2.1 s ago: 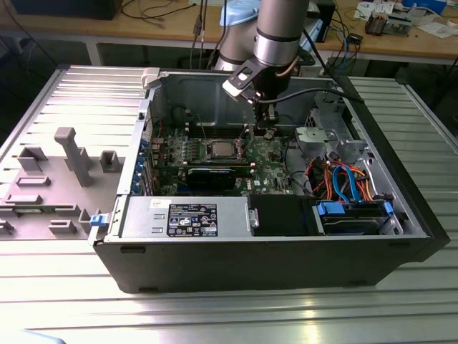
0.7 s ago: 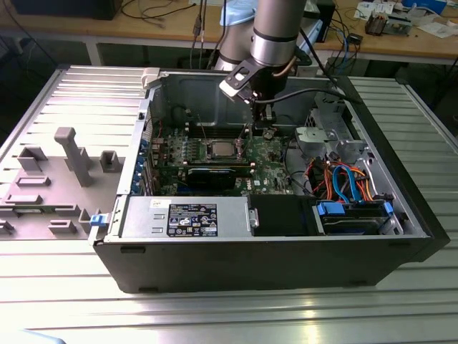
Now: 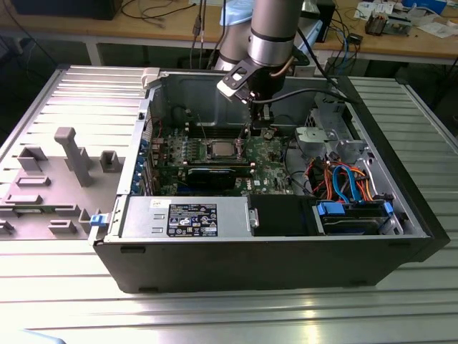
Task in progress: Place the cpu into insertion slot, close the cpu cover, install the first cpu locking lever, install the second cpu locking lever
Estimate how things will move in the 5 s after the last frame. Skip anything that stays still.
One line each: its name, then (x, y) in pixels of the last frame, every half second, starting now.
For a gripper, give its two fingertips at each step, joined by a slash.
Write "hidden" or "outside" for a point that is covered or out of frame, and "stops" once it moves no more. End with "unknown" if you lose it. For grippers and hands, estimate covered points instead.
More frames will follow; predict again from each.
metal cpu cover: (243, 140) (242, 140) (241, 140) (241, 140) (240, 140) (240, 140) (238, 140) (231, 144) (225, 147) stops
gripper: (255, 135)/(255, 135) (253, 135)/(253, 135) (252, 135)/(252, 135) (252, 135)/(251, 135) (251, 135)/(251, 135) (250, 135)/(250, 135) (248, 135)/(248, 135) (246, 135)/(245, 135) (244, 136)/(244, 135) (242, 136)/(242, 136) (241, 136)/(241, 136)

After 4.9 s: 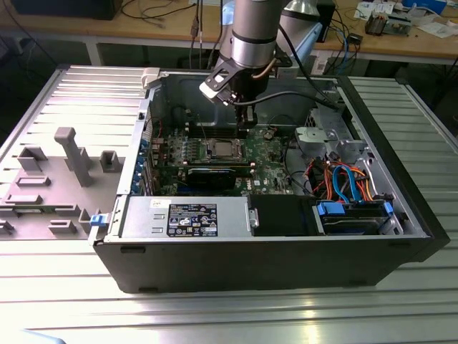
gripper: (241, 136)/(241, 136) (241, 136)/(241, 136) (241, 136)/(241, 136) (239, 136)/(239, 136) (236, 137)/(236, 137) (233, 137)/(233, 137) (233, 137)/(233, 137) (228, 138)/(228, 138) (222, 141)/(222, 140) (218, 142)/(218, 141) (214, 145)/(214, 145)

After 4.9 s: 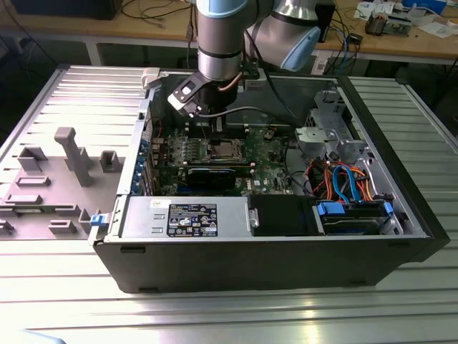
gripper: (215, 144)/(215, 144) (213, 146)/(213, 146) (213, 148)/(213, 148) (213, 148)/(213, 148) (216, 147)/(216, 147) (225, 147)/(225, 147) (227, 147)/(227, 147) (227, 147)/(227, 147) (227, 147)/(227, 147) (227, 144)/(227, 144) (228, 141)/(228, 141)

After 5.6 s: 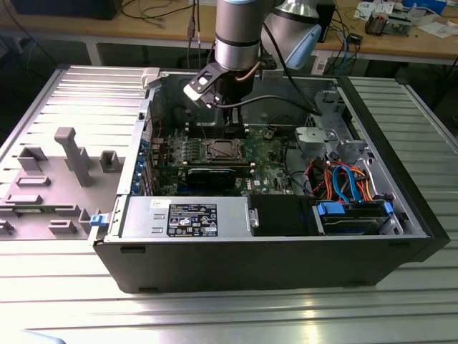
gripper: (228, 138)/(228, 138) (228, 135)/(228, 135) (229, 132)/(229, 132) stops

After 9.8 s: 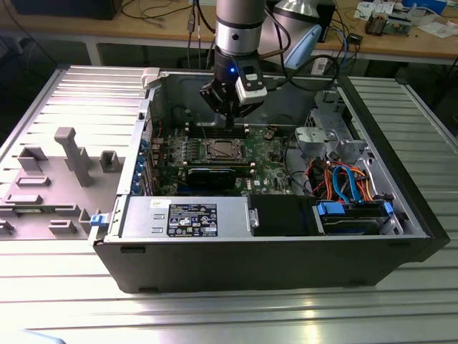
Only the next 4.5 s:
gripper: (229, 128)/(229, 128) (229, 128)/(229, 128) (229, 128)/(229, 128) (229, 128)/(229, 128) (229, 128)/(229, 128) (229, 129)/(228, 129) (221, 130)/(220, 130) (213, 130)/(212, 130) (207, 130)/(207, 130) (207, 130)/(206, 130)

